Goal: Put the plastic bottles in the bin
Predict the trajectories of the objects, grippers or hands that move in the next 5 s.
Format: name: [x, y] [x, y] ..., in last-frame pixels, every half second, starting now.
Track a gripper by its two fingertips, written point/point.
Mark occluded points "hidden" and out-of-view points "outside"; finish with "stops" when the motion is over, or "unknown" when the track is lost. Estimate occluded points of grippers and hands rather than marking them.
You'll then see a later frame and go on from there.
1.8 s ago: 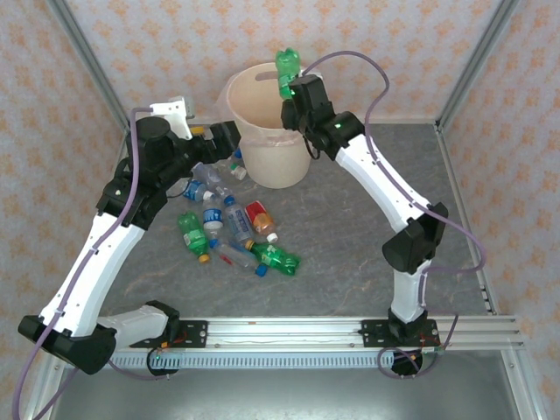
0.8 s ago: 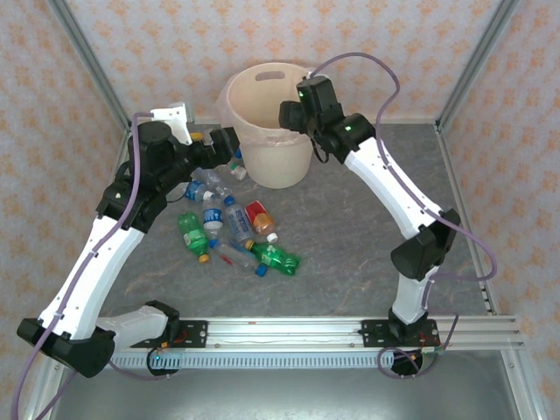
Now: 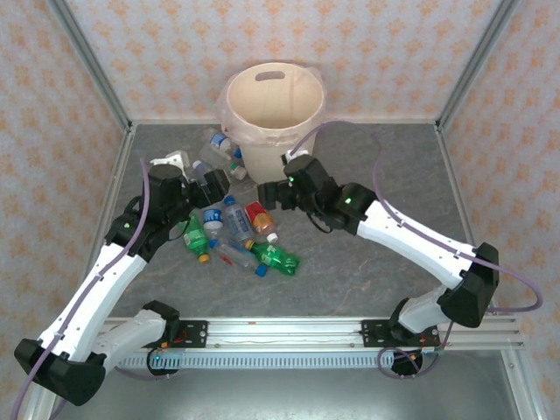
clear bottle with red label and blue cap: [239, 257] [239, 257] [238, 258] [238, 258] [236, 260] [233, 258] [225, 235] [241, 185] [265, 127] [282, 87] [282, 80]
robot's left gripper: [192, 187]/[222, 176] [157, 206]/[186, 187] [136, 210]/[165, 188] [133, 211]/[162, 189] [132, 212]/[161, 190] [132, 212]/[161, 190] [136, 203]/[165, 182] [135, 186]/[167, 167] [149, 165]/[183, 153] [171, 159]/[204, 152] [188, 159]/[219, 156]
robot's right gripper: [265, 189]/[298, 181] [230, 237]/[259, 222] [217, 254]/[237, 240] [221, 260]/[239, 246] [225, 269]/[241, 255] [225, 266]/[237, 255] [213, 235]/[227, 225] [228, 183]/[245, 176] [257, 118]/[276, 115] [280, 63]/[298, 66] [277, 69]/[293, 71]

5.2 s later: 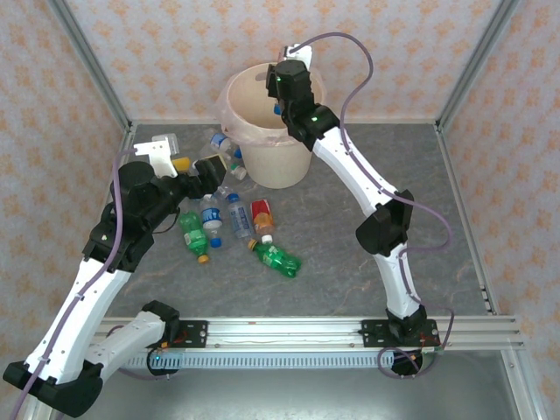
clear bottle with red label and blue cap: [281, 80] hidden [295, 123] stops
green bottle with yellow cap: [193, 235] [193, 235] [193, 235] [193, 235] [193, 235] [193, 235] [192, 237] [191, 238] [188, 231] [190, 173] [214, 116]
robot's left gripper: [188, 159]/[219, 156] [186, 162]/[217, 158] [184, 176]/[215, 167] [179, 202]/[209, 188] [167, 225]/[196, 209] [171, 236]/[196, 225] [181, 240]/[202, 231] [182, 244]/[203, 236] [182, 238]/[199, 230] [184, 185]/[200, 175] [201, 115]/[215, 104]
robot's right gripper: [276, 68]/[293, 70] [266, 65]/[301, 71] [264, 63]/[303, 66] [276, 113]/[313, 111] [293, 129]/[329, 125] [294, 142]/[329, 136] [294, 144]/[329, 140] [297, 145]/[332, 141] [298, 146]/[331, 143] [299, 151]/[333, 150] [306, 148]/[340, 148]

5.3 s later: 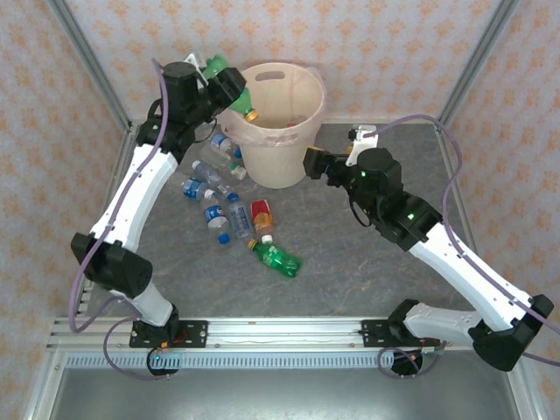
green bottle with yellow cap: [230, 87] [247, 87] [272, 96] [289, 123] [277, 123] stops
dark green bottle with yellow cap: [277, 258] [277, 258] [277, 258] [277, 258] [277, 258] [277, 258] [274, 259] [273, 257] [269, 249] [268, 231] [271, 207]
robot's left gripper: [226, 88]/[239, 76] [249, 73]/[260, 61] [249, 77]/[269, 56] [234, 66]/[255, 45] [212, 102]/[237, 85] [197, 135]/[222, 120] [193, 139]/[219, 123] [192, 143]/[218, 127] [190, 147]/[217, 131] [194, 146]/[218, 131] [228, 161]/[241, 148]
robot's right gripper: [312, 149]/[346, 150] [321, 147]/[357, 150] [323, 147]/[358, 150] [316, 153]/[351, 155] [294, 196]/[327, 190] [278, 242]/[305, 228] [278, 266]/[300, 250] [278, 273]/[296, 259] [276, 268]/[290, 257] [275, 238]/[292, 228] [276, 208]/[295, 200]

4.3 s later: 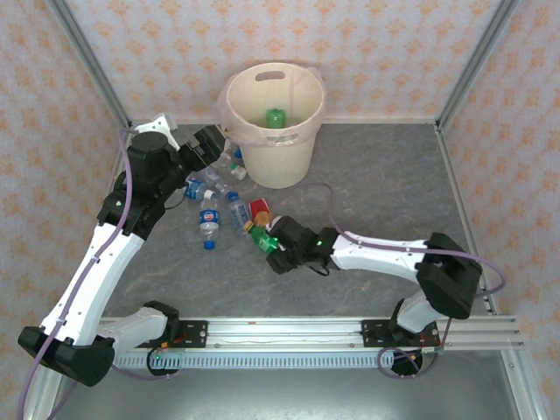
dark green bottle with yellow cap: [267, 242] [269, 218] [272, 194] [274, 182] [275, 179] [280, 155] [274, 114] [278, 88] [273, 119] hidden hidden
robot's left gripper: [190, 147]/[216, 131] [207, 150]/[226, 135] [241, 162]/[252, 151] [261, 166]/[270, 159] [263, 163]/[268, 159] [262, 136]/[267, 133] [252, 92]/[258, 88] [250, 66]/[257, 62] [254, 74]/[273, 61] [232, 69]/[258, 53] [191, 119]/[218, 104]
robot's right gripper: [275, 259]/[289, 248] [276, 224]/[294, 214] [274, 205]/[294, 196] [273, 204]/[293, 196] [272, 204]/[293, 195] [272, 200]/[307, 187] [294, 178]/[333, 170] [314, 165]/[355, 161] [323, 161]/[365, 159] [309, 161]/[350, 157] [286, 161]/[324, 154]

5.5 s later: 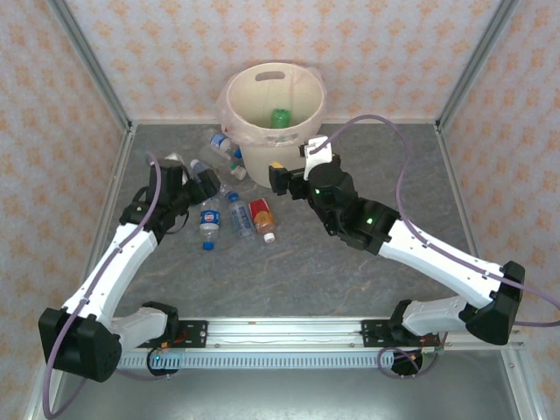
clear Pepsi bottle: [209, 220] [209, 220] [208, 220] [206, 220] [207, 206] [210, 181] [225, 169] [243, 158] [246, 154] [264, 128] [292, 79]
robot's left gripper: [186, 192]/[212, 178] [190, 240]/[209, 228] [200, 241]/[214, 231] [206, 243]/[220, 237] [207, 241]/[215, 238] [211, 211]/[218, 209] [232, 187]/[241, 187] [246, 183]/[254, 184] [246, 182]/[256, 183] [225, 176]/[257, 178] [215, 174]/[248, 173]
robot's right gripper: [277, 163]/[315, 155] [276, 163]/[314, 155] [277, 163]/[315, 155] [279, 161]/[317, 154] [279, 161]/[317, 154] [272, 152]/[309, 145] [246, 131]/[276, 127] [233, 147]/[258, 144] [238, 148]/[252, 146] [256, 125]/[271, 126] [288, 67]/[306, 71]

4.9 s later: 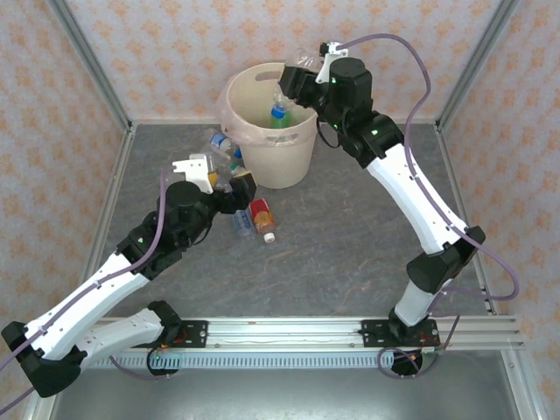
clear Pepsi bottle: [292, 82] [291, 72] [282, 101] [278, 112] stops
clear water bottle with blue cap: [241, 217] [241, 217] [241, 217] [241, 217] [241, 217] [241, 217] [238, 218] [233, 220] [228, 219] [222, 206] [216, 169]
robot's left gripper: [216, 174]/[248, 173] [210, 176]/[243, 174] [200, 182]/[233, 177] [208, 193]/[238, 186] [209, 211]/[233, 198] [223, 213]/[245, 203] [227, 217]/[247, 210] [221, 223]/[241, 216] [222, 226]/[237, 221] [219, 212]/[234, 206] [210, 164]/[226, 157]
robot's right gripper: [286, 72]/[304, 75] [287, 62]/[306, 65] [278, 61]/[313, 67] [283, 63]/[319, 69] [291, 89]/[325, 93] [305, 108]/[339, 111] [316, 113]/[350, 116] [315, 114]/[349, 117] [315, 118]/[349, 121] [312, 117]/[344, 121] [302, 116]/[334, 119]

